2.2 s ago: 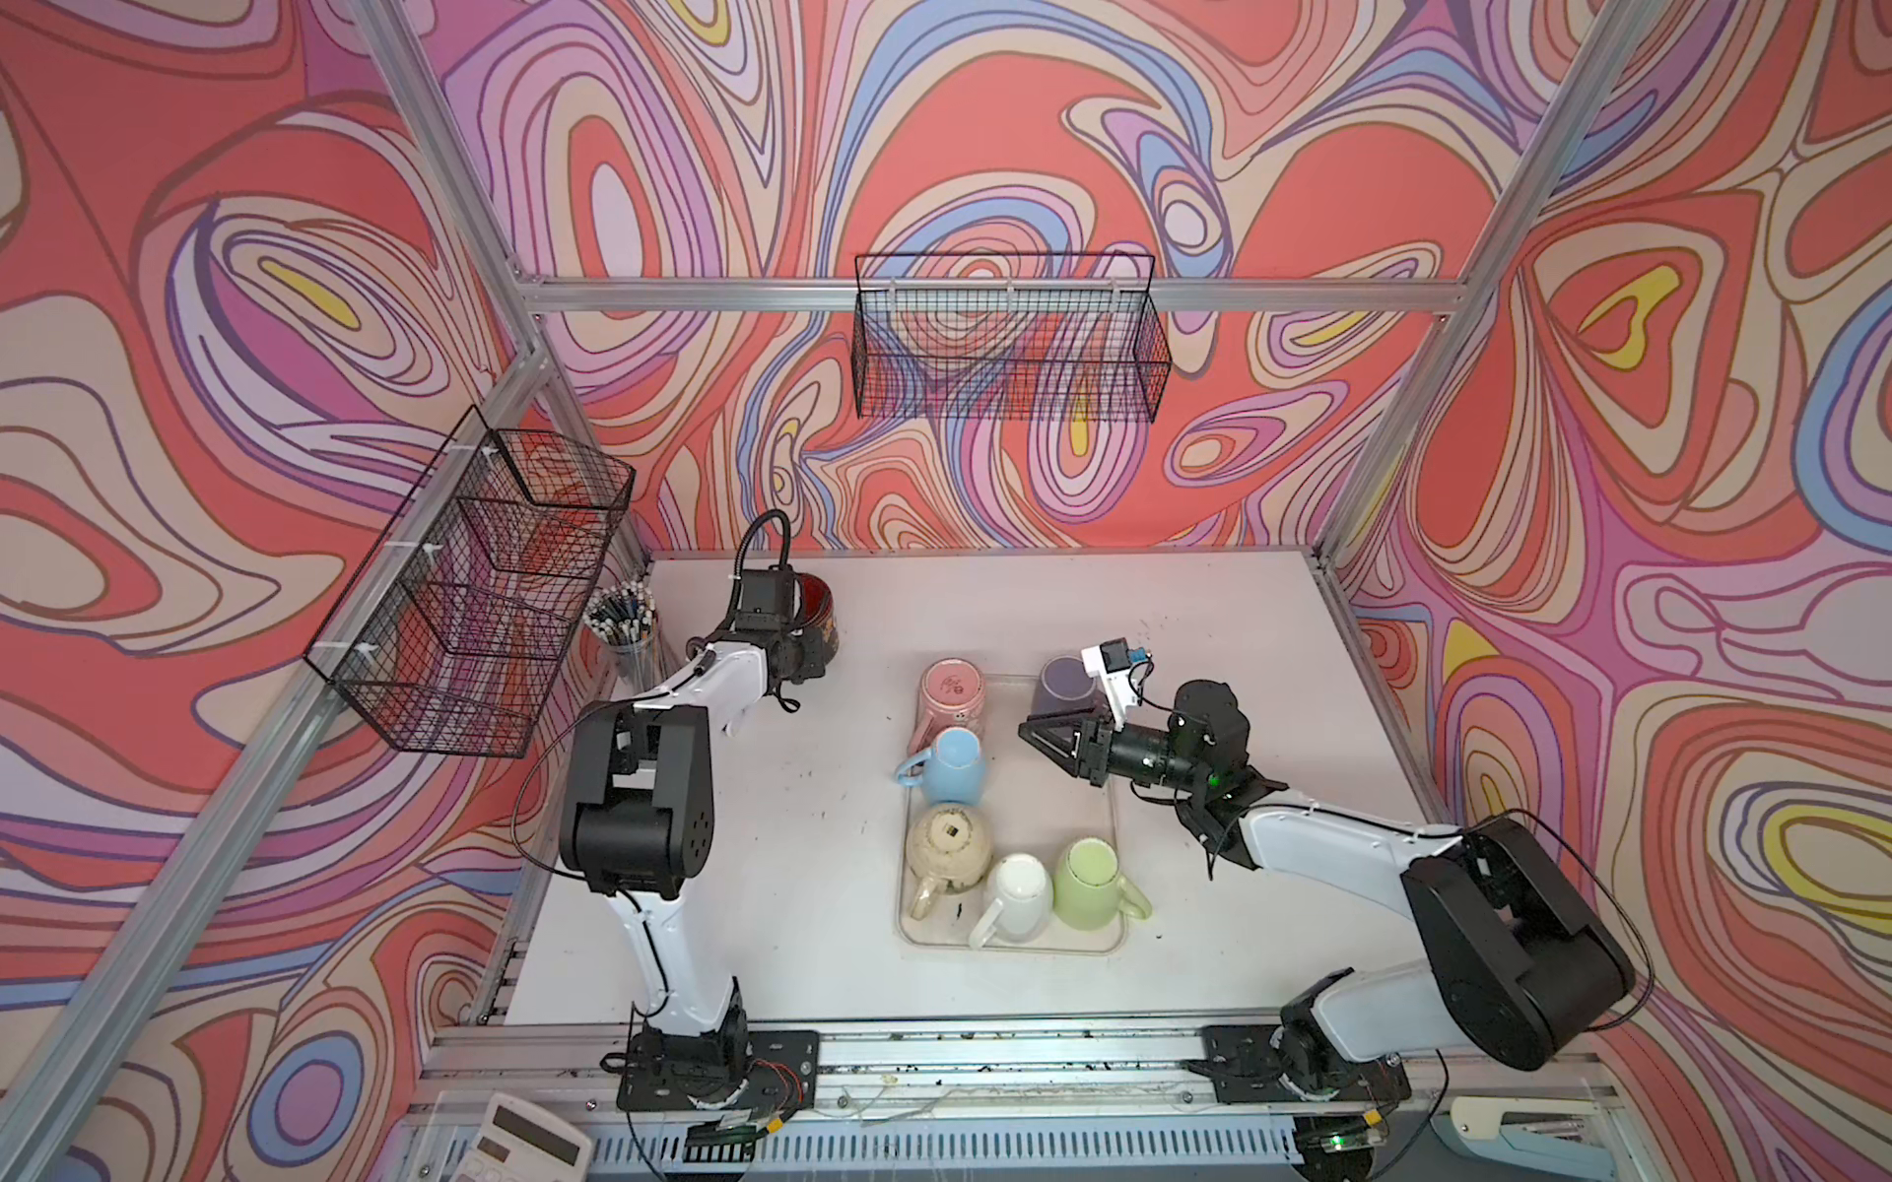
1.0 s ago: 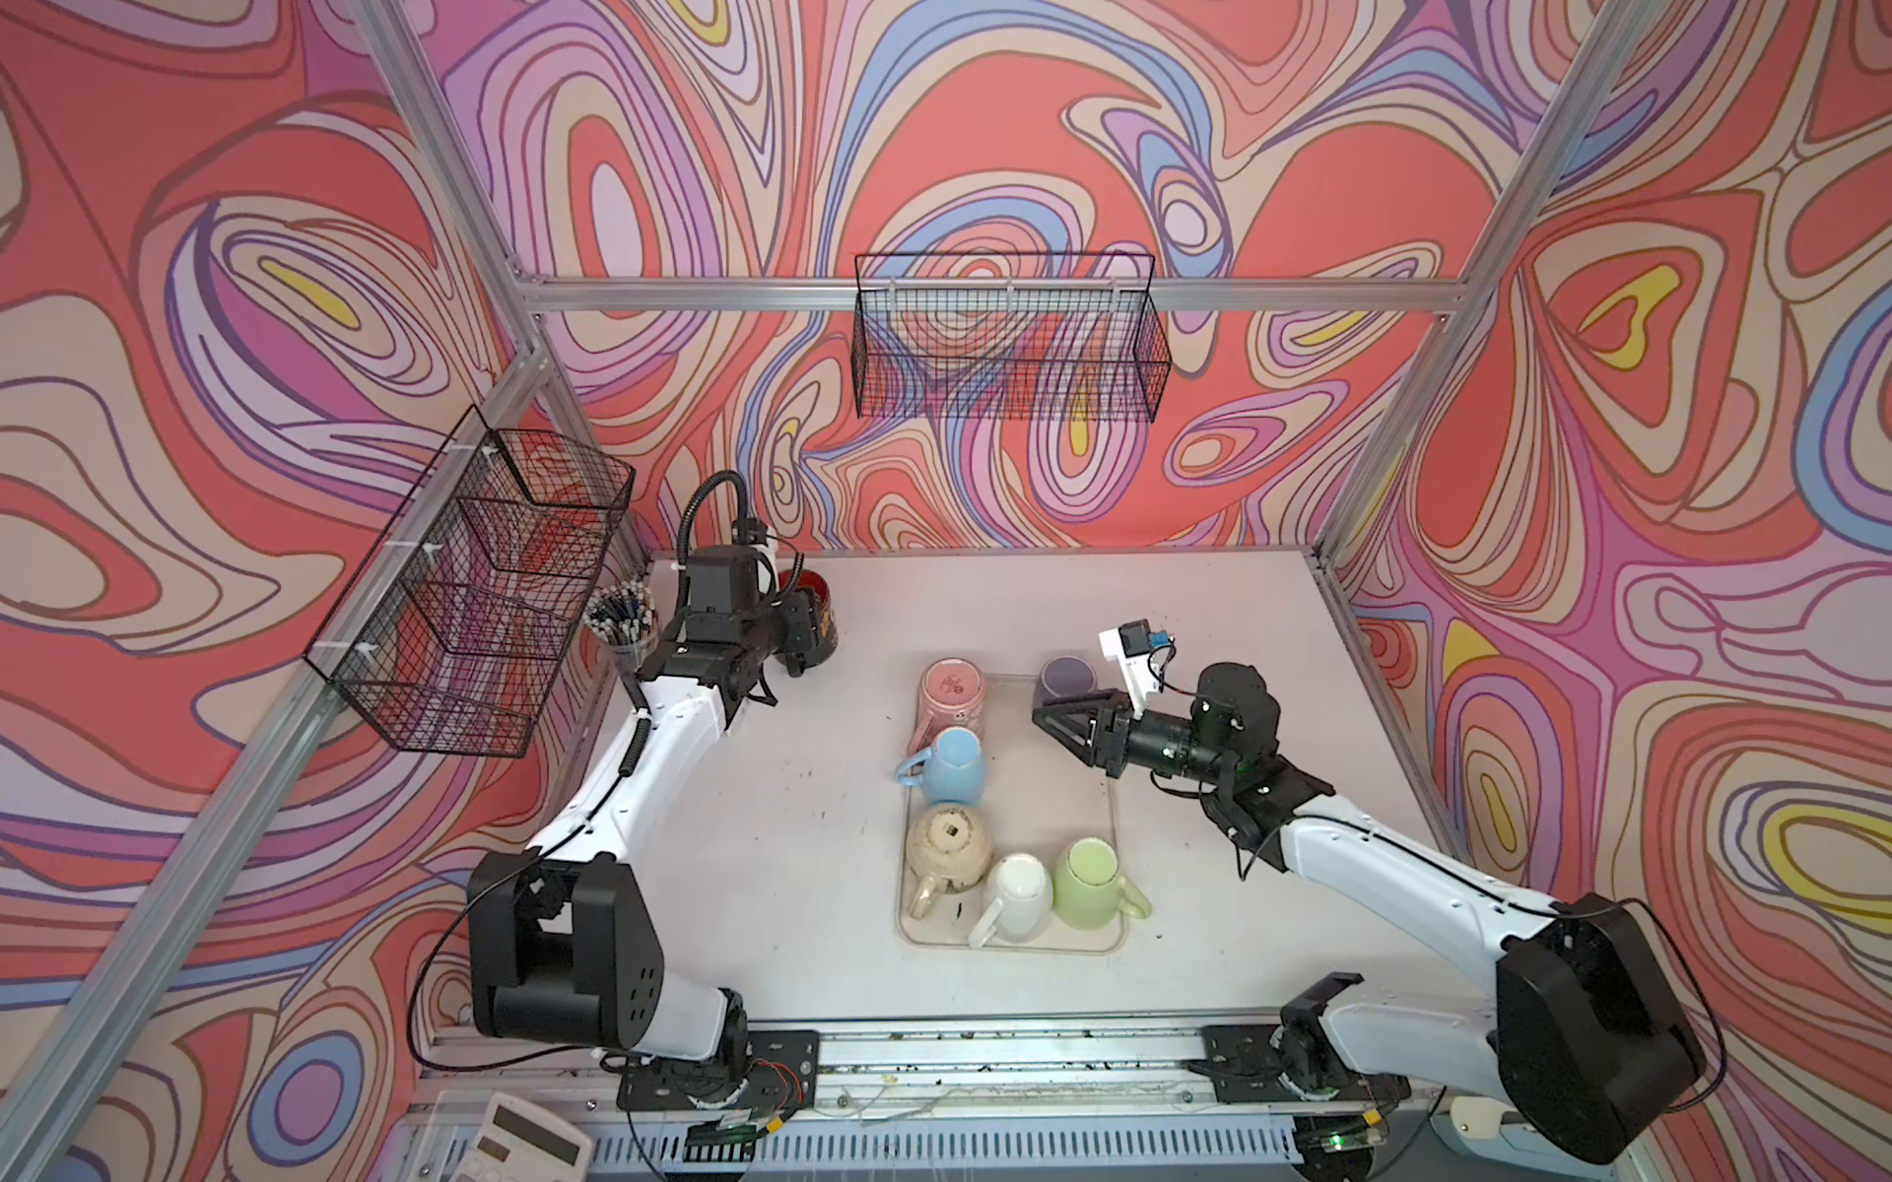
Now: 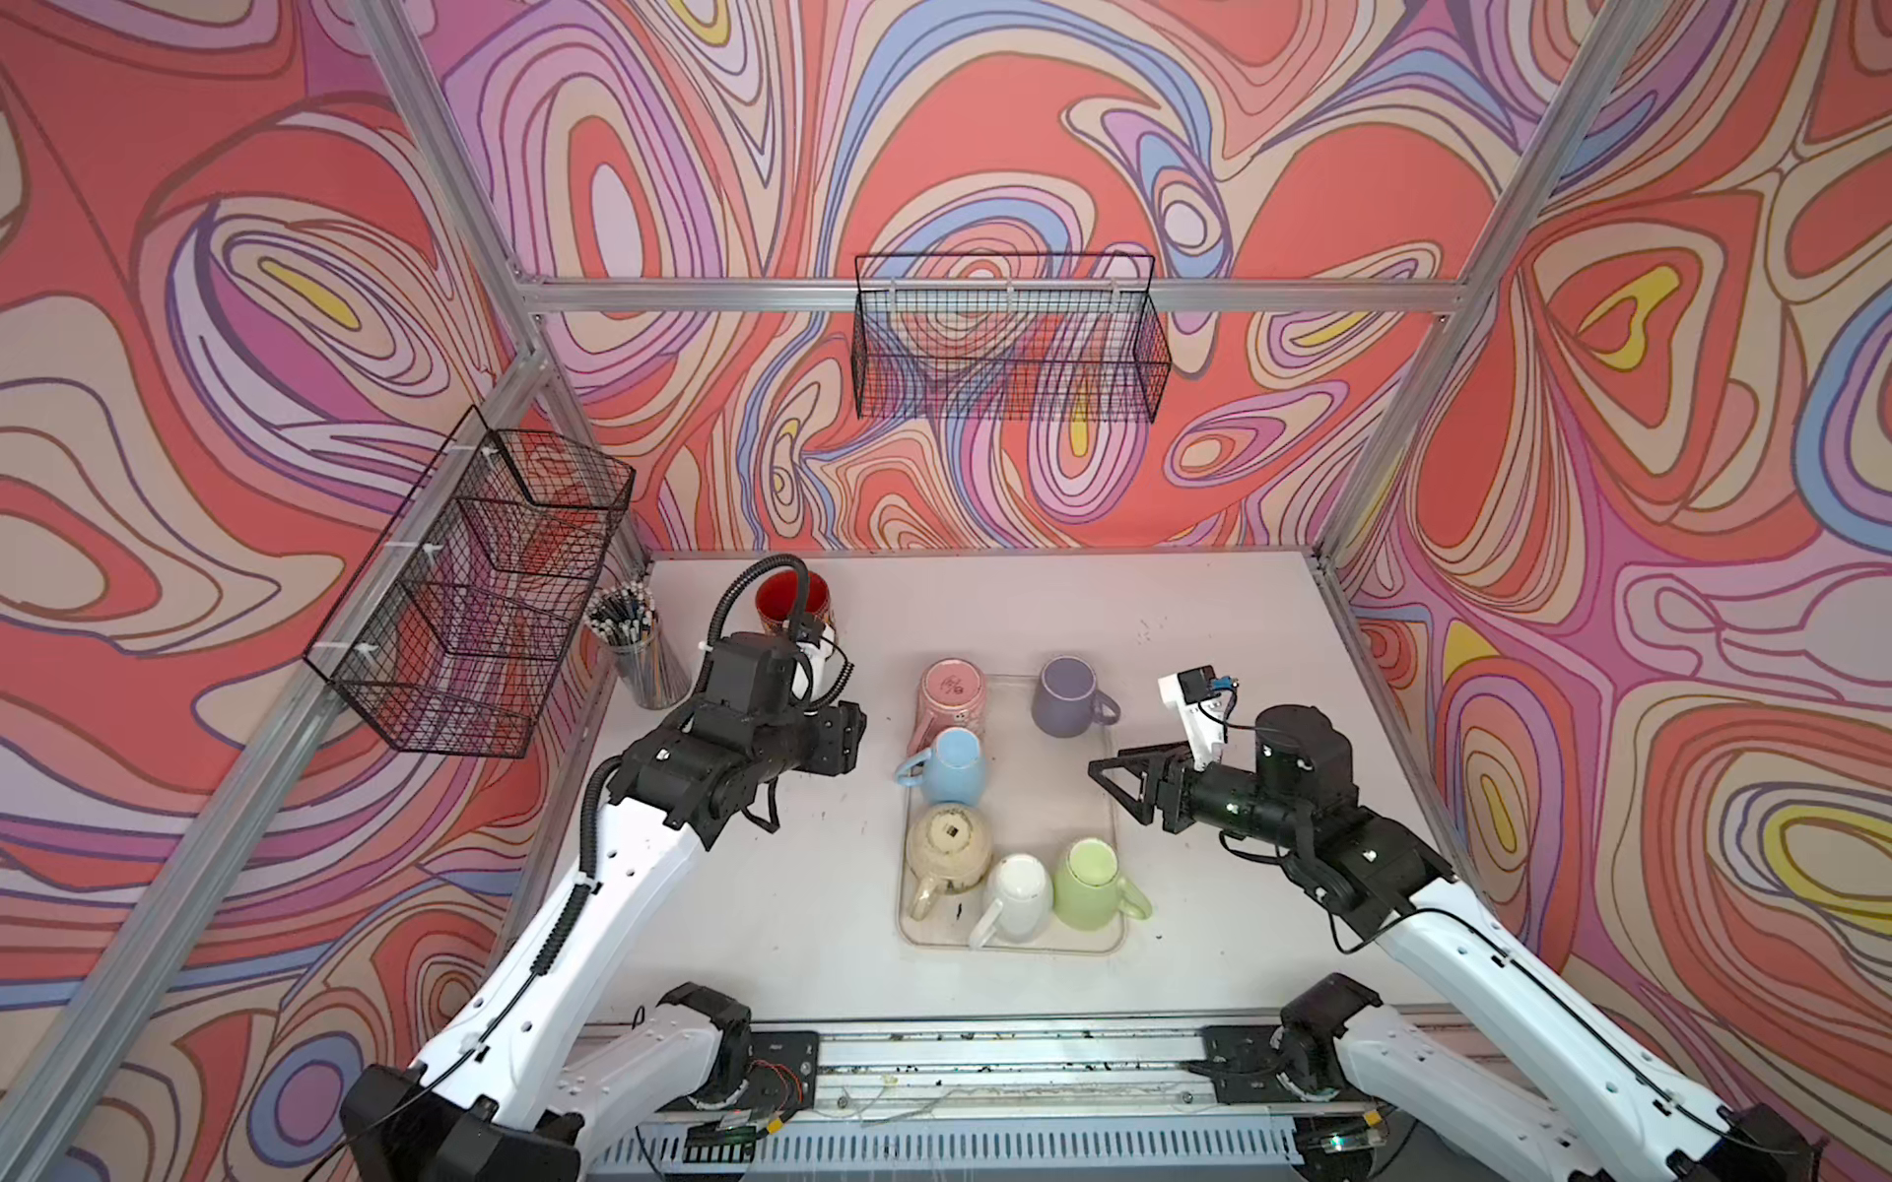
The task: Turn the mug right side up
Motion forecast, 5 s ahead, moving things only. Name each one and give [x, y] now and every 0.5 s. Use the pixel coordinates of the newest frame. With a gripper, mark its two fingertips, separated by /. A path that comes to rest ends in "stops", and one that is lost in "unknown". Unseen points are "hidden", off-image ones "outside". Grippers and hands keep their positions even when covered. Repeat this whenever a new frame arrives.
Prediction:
robot's left gripper: [814, 714]/[865, 722] [844, 722]/[905, 741] [856, 731]/[912, 745] [836, 722]/[913, 742] [811, 723]/[891, 742] [786, 717]/[869, 725] stops
robot's right gripper: [1091, 766]/[1117, 757] [1088, 764]/[1118, 756] [1084, 732]/[1118, 726] [1094, 689]/[1123, 689] [1078, 692]/[1104, 687] [1076, 698]/[1099, 692] [1058, 717]/[1074, 711] [1061, 700]/[1084, 693] [1072, 696]/[1096, 690] [1067, 713]/[1086, 708] [1060, 724]/[1078, 718]

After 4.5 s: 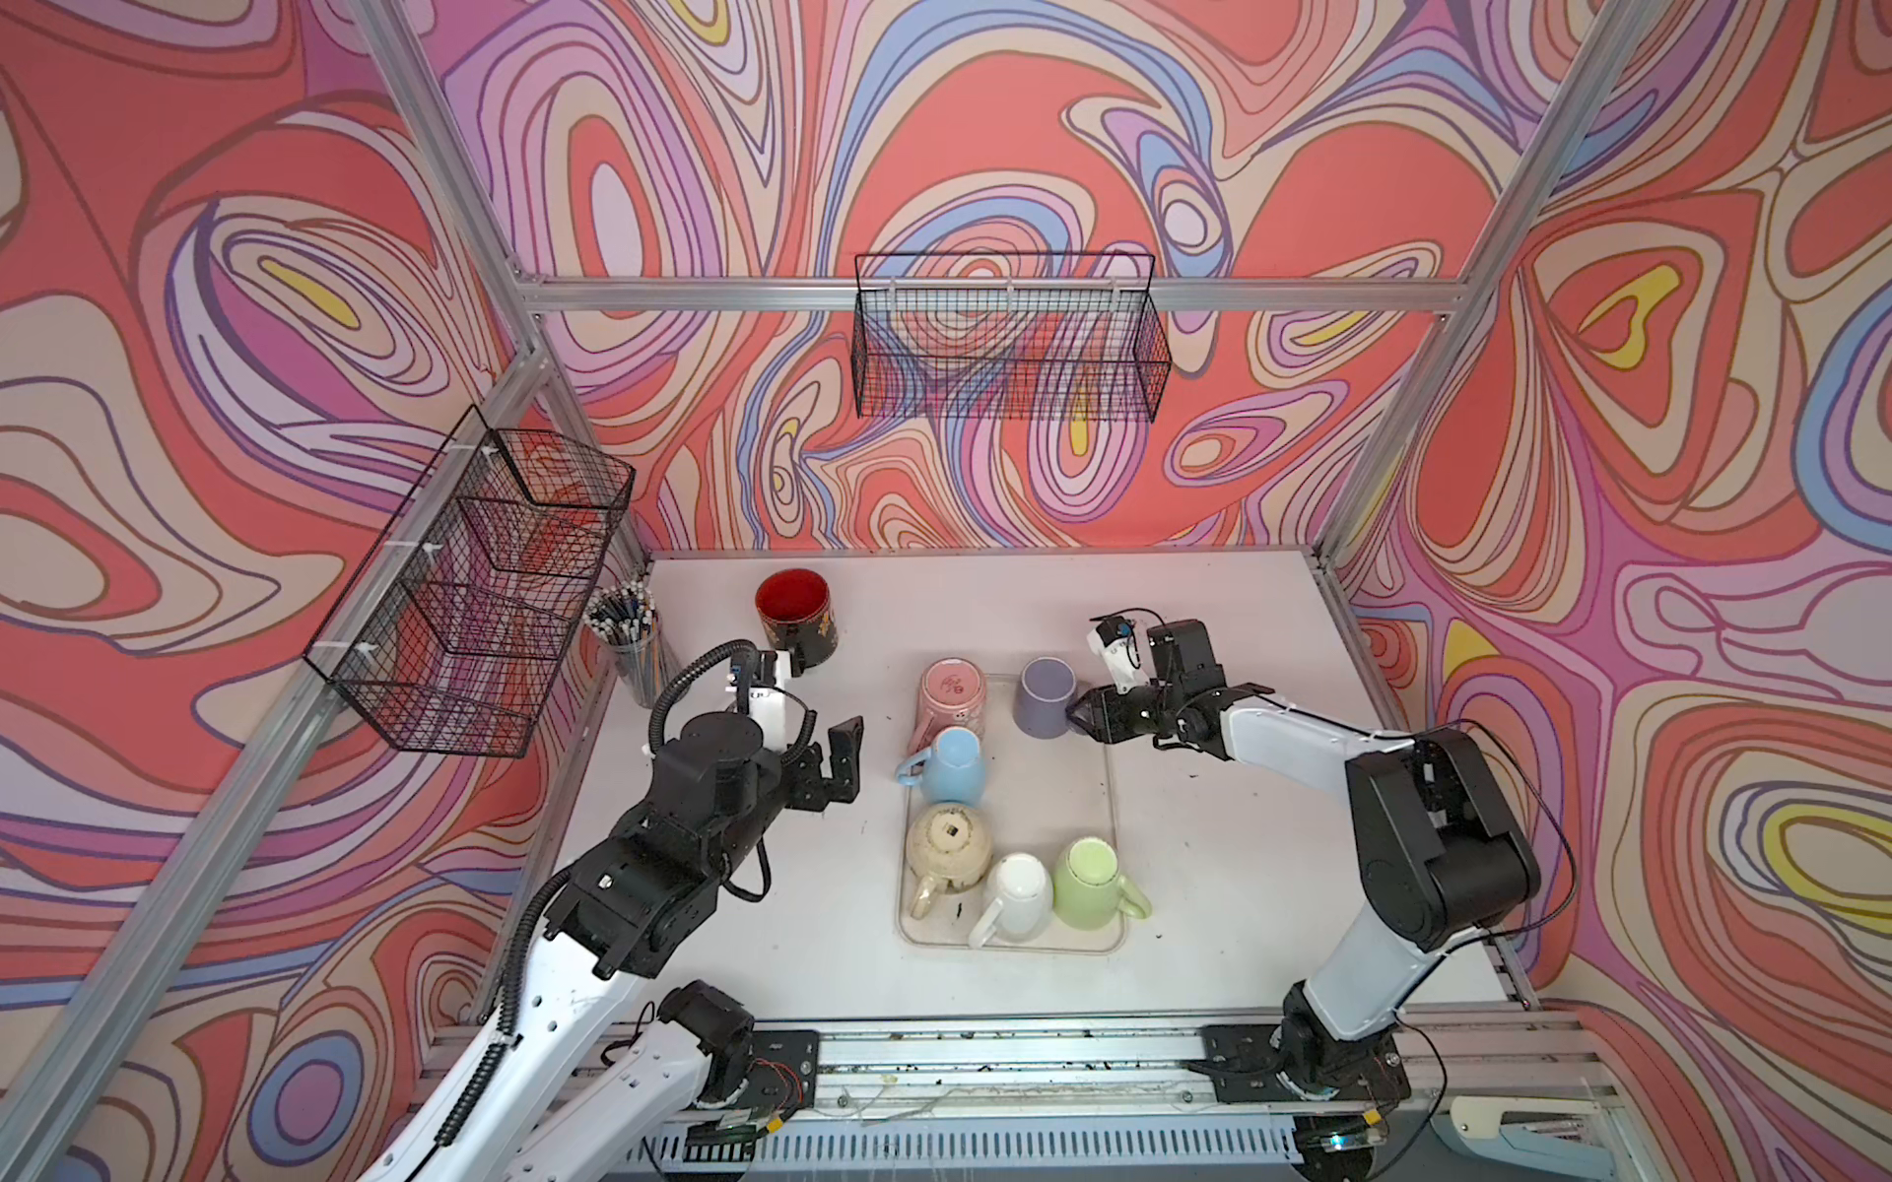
purple mug: [1046, 697] [1046, 700] [1045, 700] [1044, 700] [1040, 697] [1037, 694] [1033, 692] [1027, 682] [1024, 677] [1020, 658] [1019, 632]
robot's left gripper: [776, 715]/[860, 722] [777, 716]/[861, 723] [776, 715]/[861, 723] [776, 715]/[861, 723] [777, 715]/[861, 723] [778, 716]/[862, 724] [777, 717]/[861, 726] [787, 720]/[867, 732] [801, 720]/[875, 730] [838, 733]/[899, 741] [884, 739]/[928, 747]
robot's right gripper: [1067, 714]/[1086, 708] [1060, 724]/[1078, 718] [1053, 711]/[1074, 704] [1056, 722]/[1076, 712] [1058, 722]/[1072, 715] [1060, 719]/[1066, 716] [1053, 720]/[1059, 717] [1047, 706]/[1052, 704] [1043, 712]/[1049, 709] [1039, 695]/[1044, 693] [1036, 679]/[1039, 676]

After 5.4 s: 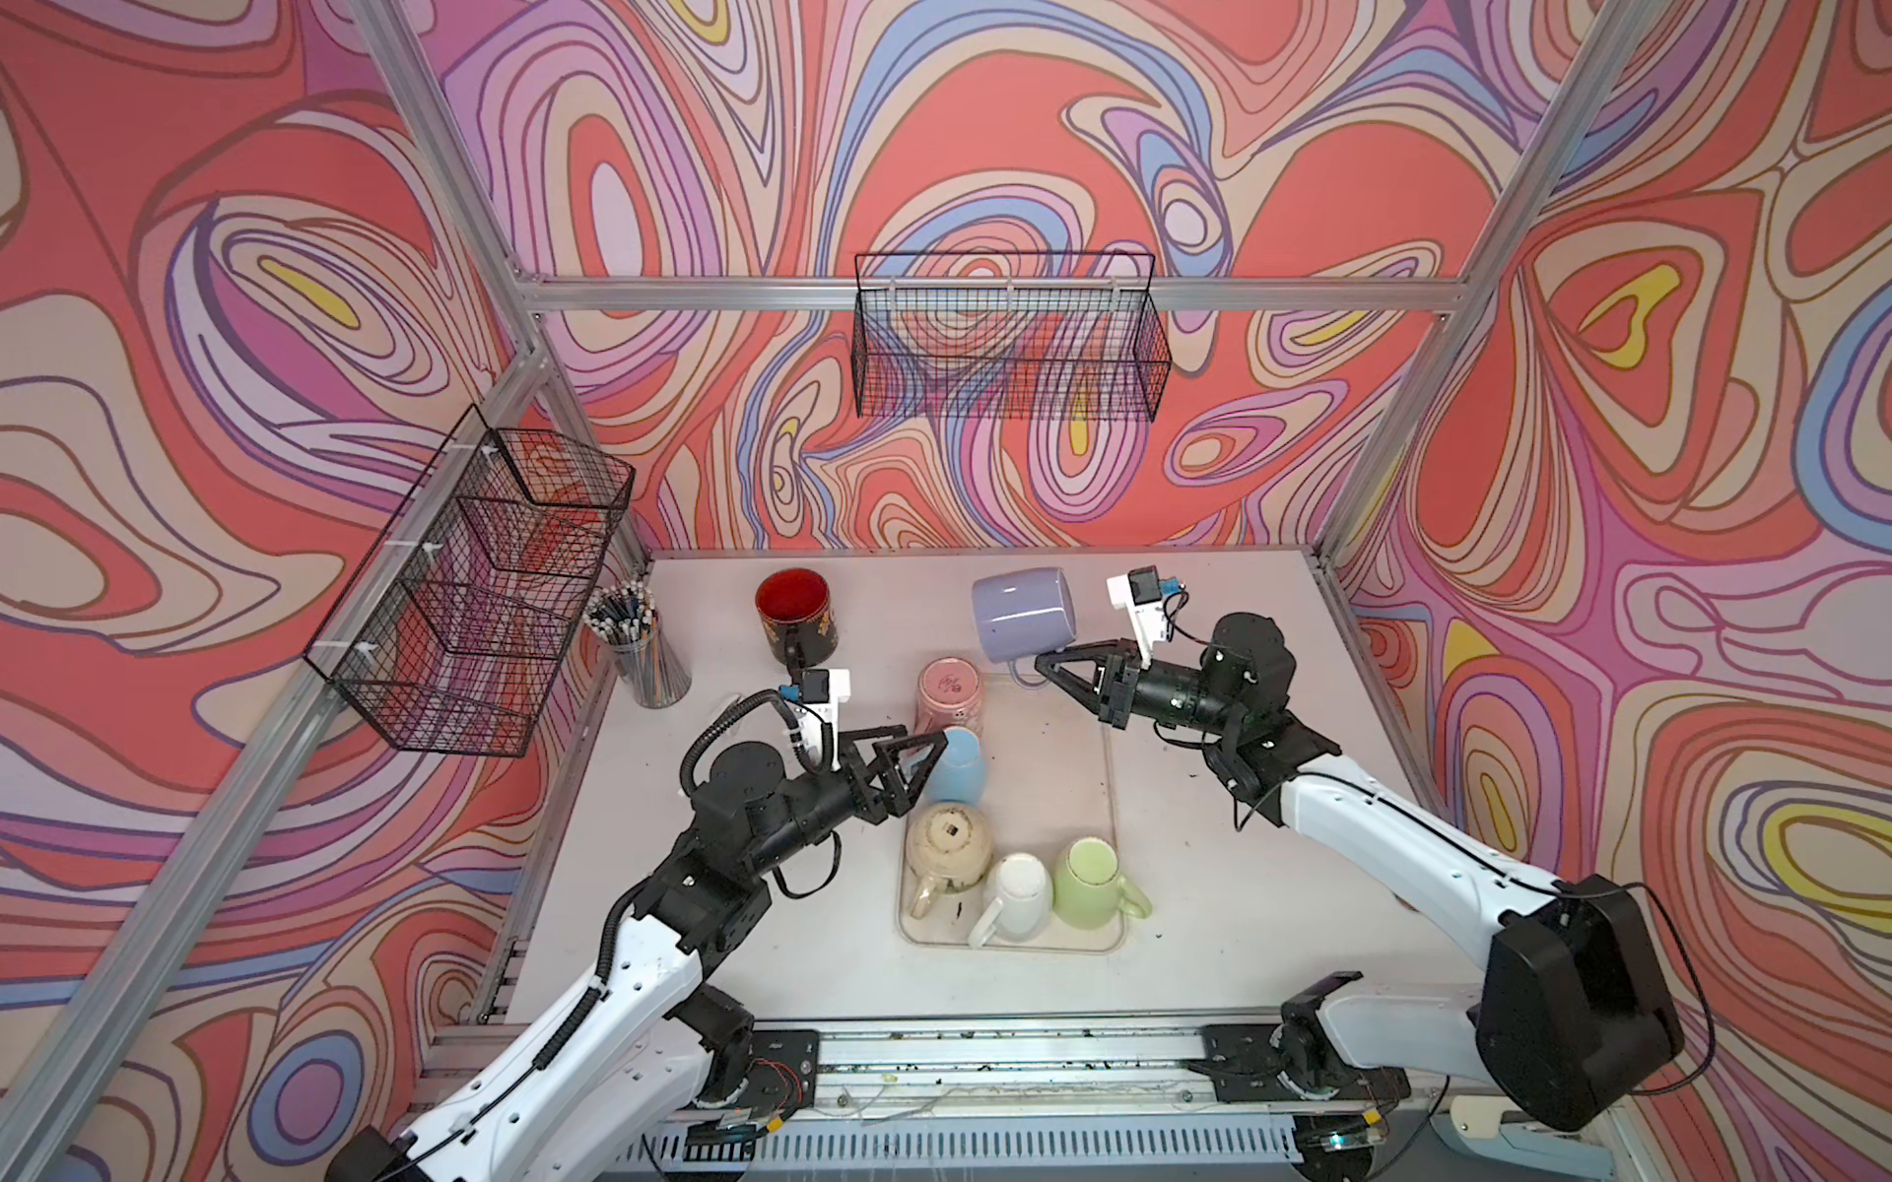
purple mug: [1023, 615] [1017, 609] [1011, 618] [1008, 624] [1005, 624] [997, 629] [994, 629] [993, 629] [988, 630] [964, 638] [920, 646]
robot's left gripper: [906, 732]/[944, 739] [923, 733]/[956, 735] [945, 706]/[972, 707] [966, 688]/[989, 691] [982, 678]/[999, 681] [993, 681]/[1005, 683] [997, 684]/[1004, 685] [999, 684]/[1002, 685] [993, 684]/[997, 684] [966, 692]/[972, 691] [921, 700]/[930, 698]
robot's right gripper: [1038, 661]/[1040, 658] [1031, 655]/[1032, 653] [1027, 664]/[1028, 661] [1023, 670]/[1023, 667] [1020, 672]/[1019, 670] [1010, 679]/[1009, 677] [1007, 680]/[1006, 678] [1005, 681]/[1005, 678] [997, 698]/[995, 692] [995, 716]/[994, 707] [1005, 728]/[1005, 717]

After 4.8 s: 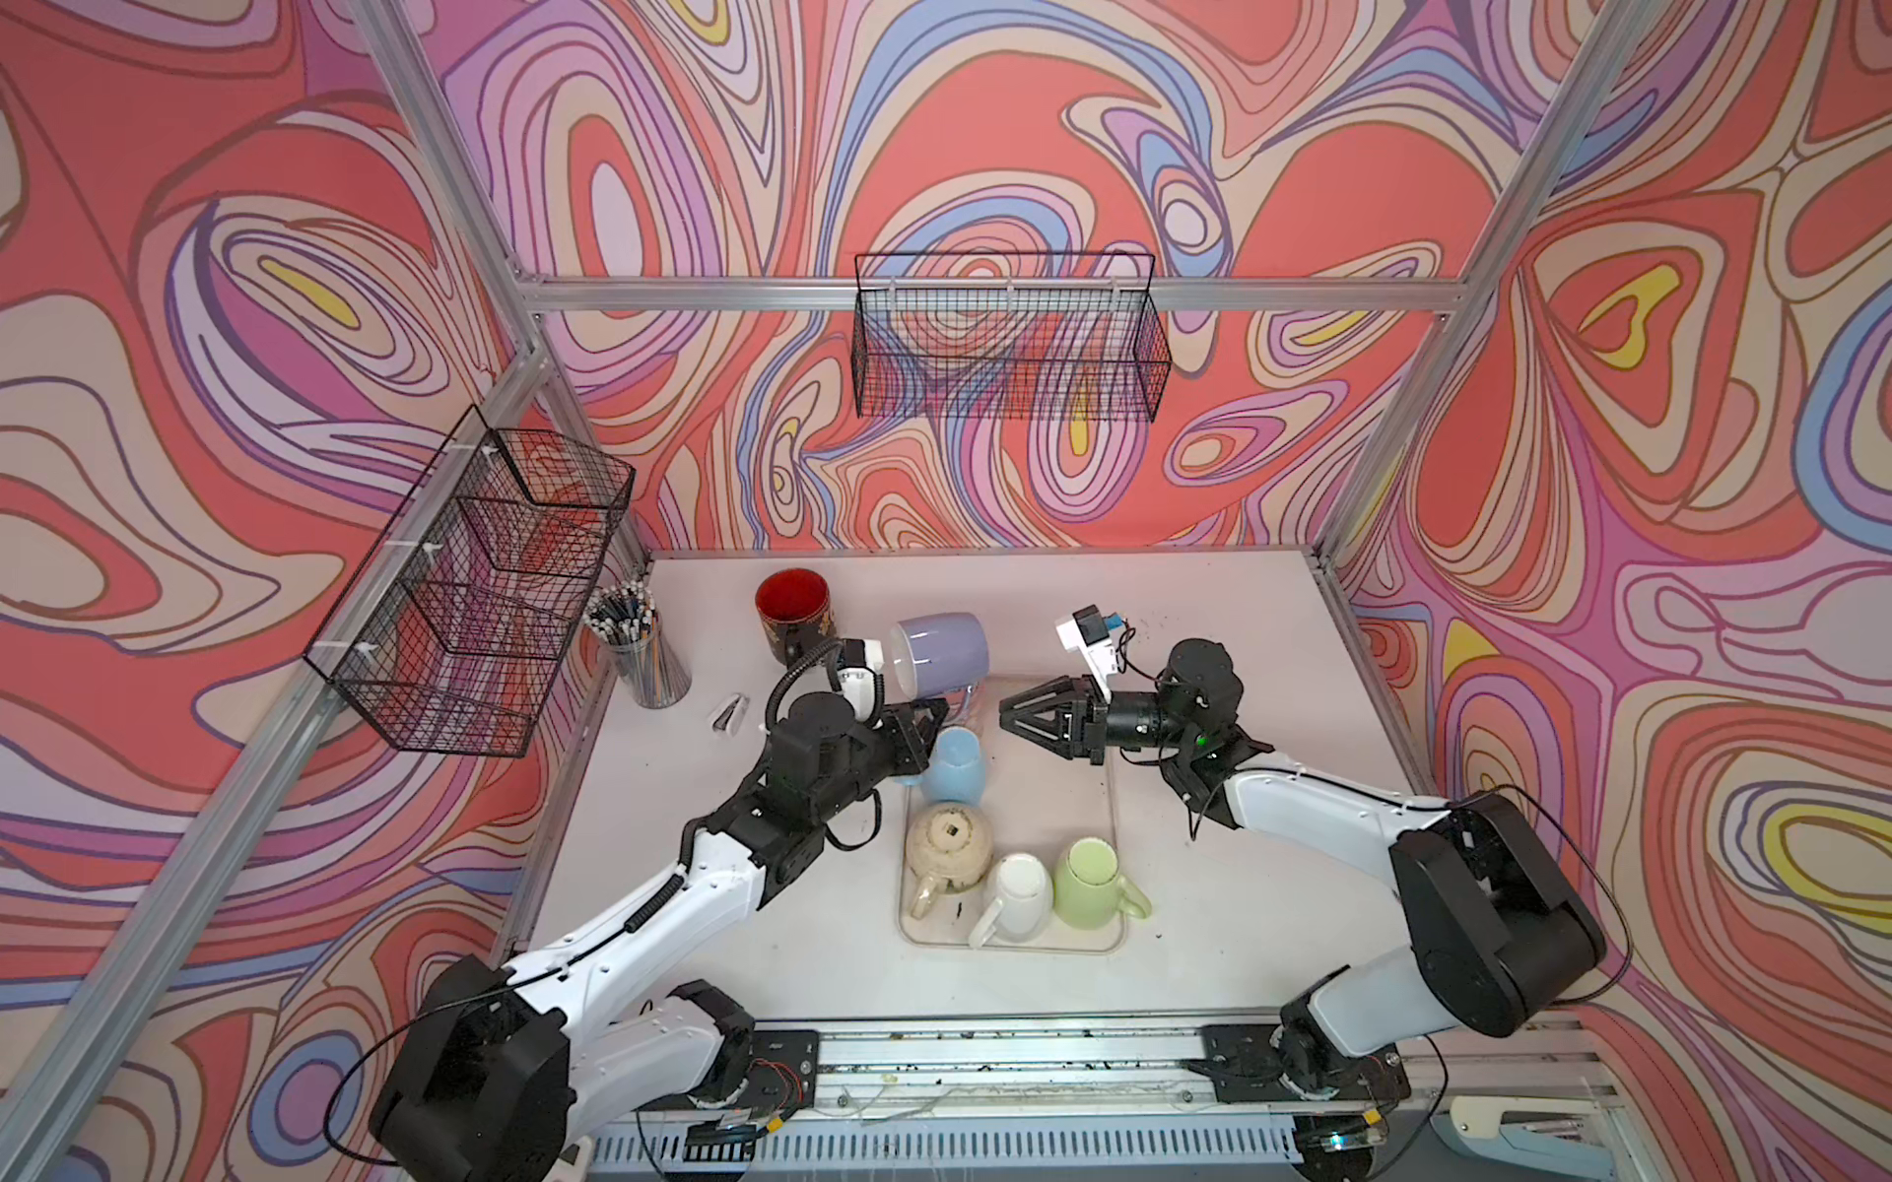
purple mug: [937, 653] [887, 632] [888, 628] [890, 624] [888, 615] hidden hidden hidden hidden [860, 618] [860, 618]
robot's left gripper: [937, 705]/[944, 704] [886, 682]/[895, 680] [874, 671]/[885, 670] [868, 662]/[878, 663] [864, 635]/[874, 637] [861, 644]/[870, 647] [853, 643]/[861, 646] [846, 642]/[854, 646] [838, 641]/[853, 647] [824, 628]/[864, 640] [801, 631]/[863, 635]
robot's right gripper: [1001, 720]/[1000, 710] [1010, 729]/[1011, 718] [1016, 720]/[1021, 708] [1015, 720]/[1044, 706] [1021, 714]/[1052, 701] [1021, 716]/[1052, 704] [1018, 718]/[1048, 708] [1017, 721]/[1046, 711] [1016, 721]/[1046, 712] [1018, 721]/[1056, 713] [1058, 721]/[1104, 707]

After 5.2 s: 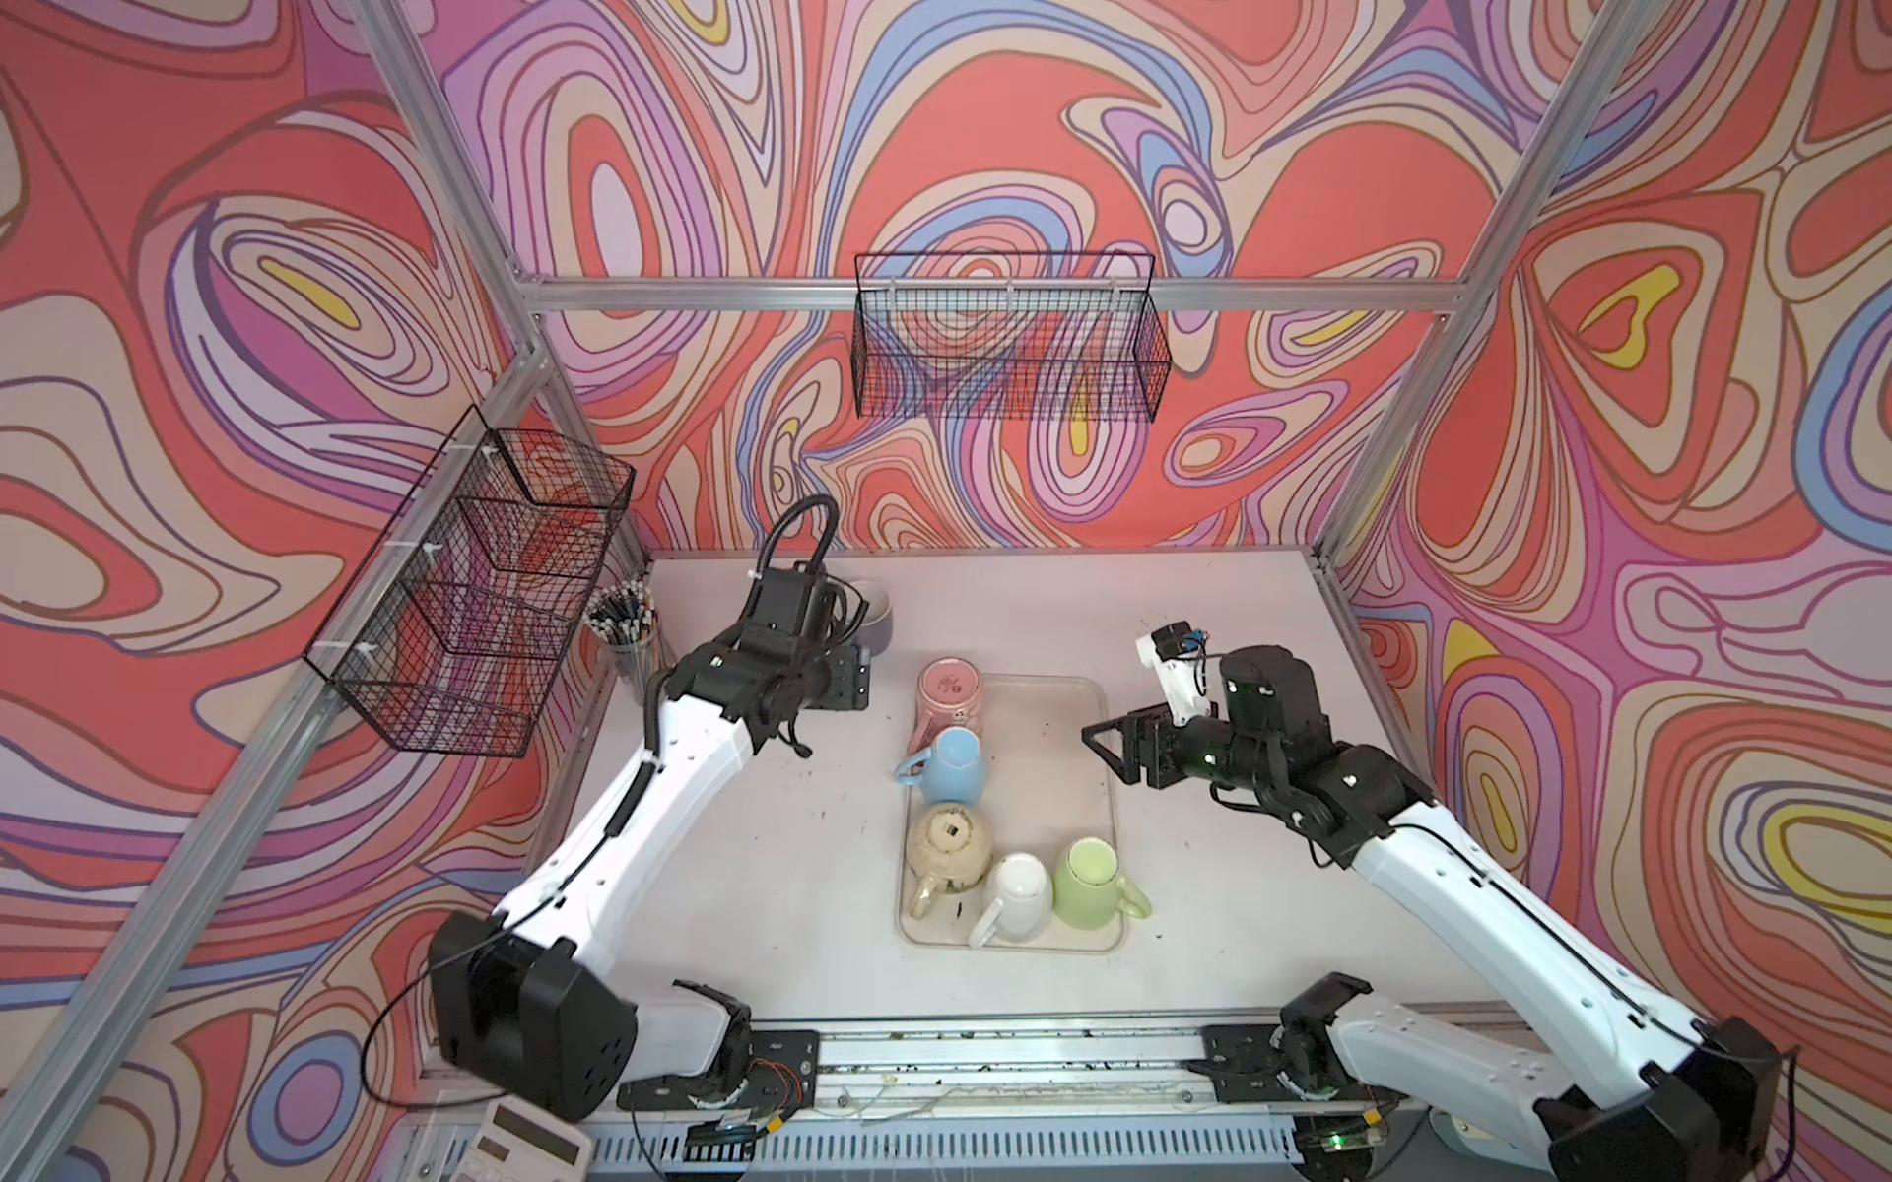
light green mug: [1091, 884] [1091, 884] [1091, 884] [1085, 888] [1079, 892] [1078, 895] [1075, 892] [1068, 875] [1054, 847] [1046, 830] [1044, 828]
robot's left gripper: [793, 667]/[860, 671] [795, 717]/[859, 720] [800, 749]/[862, 751] stops
robot's right gripper: [1084, 734]/[1126, 720] [1117, 813]/[1145, 808] [1114, 855]/[1136, 856] [1098, 877]/[1125, 876] [1077, 883]/[1112, 878] [1074, 874]/[1119, 864] [1063, 913]/[1110, 894] [1069, 897]/[1104, 886] [1059, 867]/[1081, 860] [1053, 851]/[1068, 847] [1049, 847]/[1069, 841]

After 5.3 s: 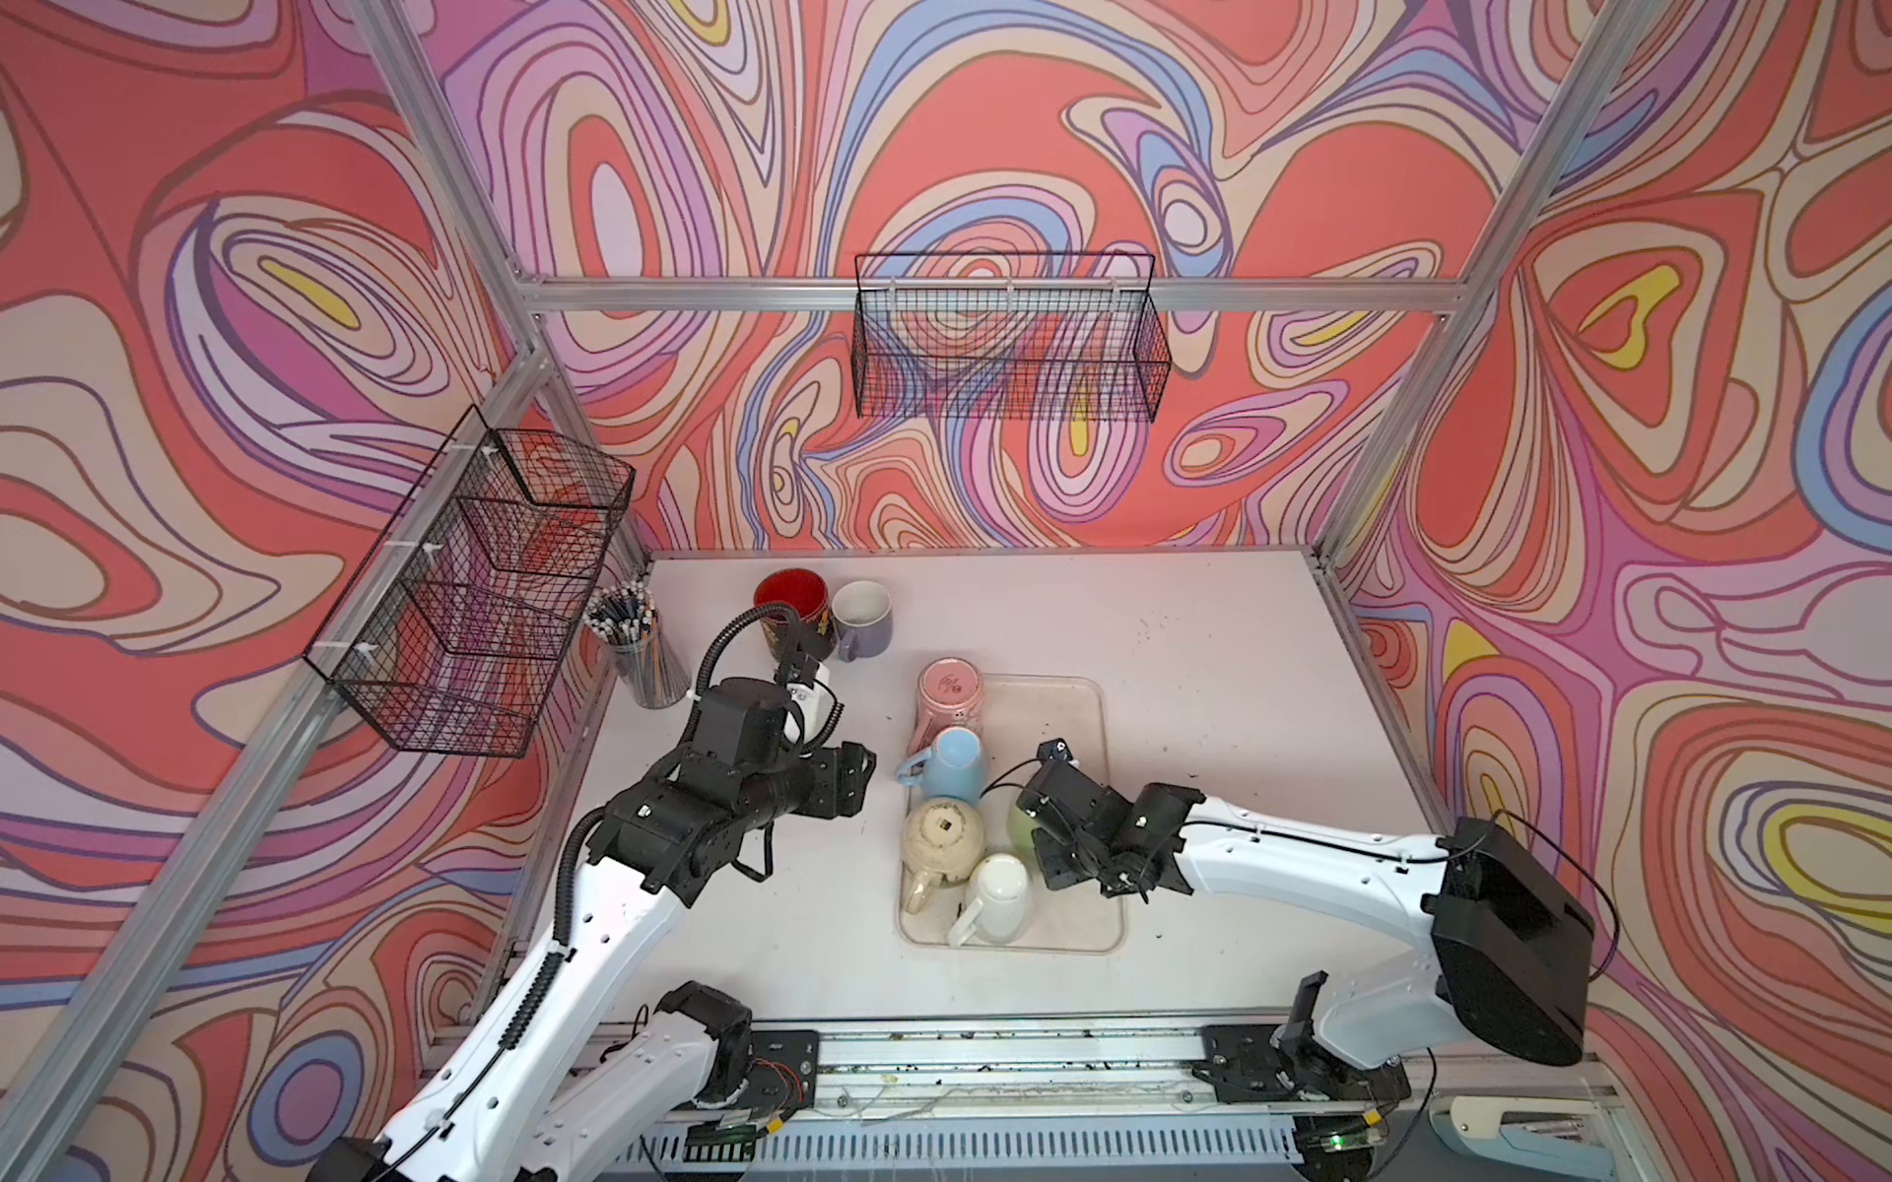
light green mug: [1044, 827] [1049, 807] [1067, 750] [1061, 694] [1045, 664] [1029, 633] [1021, 621] [1025, 617] [1012, 603] [985, 583] [957, 563]
robot's left gripper: [813, 753]/[875, 761] [817, 752]/[889, 762] [860, 737]/[919, 744] [918, 737]/[953, 735] [961, 715]/[985, 714] [990, 687]/[1011, 687] [1009, 674]/[1023, 674] [1023, 670]/[1028, 670] [1022, 672]/[1026, 672] [989, 670]/[995, 668] [958, 609]/[967, 608]
robot's right gripper: [1054, 845]/[1064, 842] [1063, 836]/[1069, 834] [1082, 790]/[1088, 789] [1064, 726]/[1067, 726] [1042, 678]/[1043, 678] [1035, 658]/[1035, 658] [1030, 661]/[1029, 661] [1031, 661]/[1030, 660] [1032, 665]/[1029, 664] [1031, 701]/[1040, 698] [1038, 737]/[1052, 733]

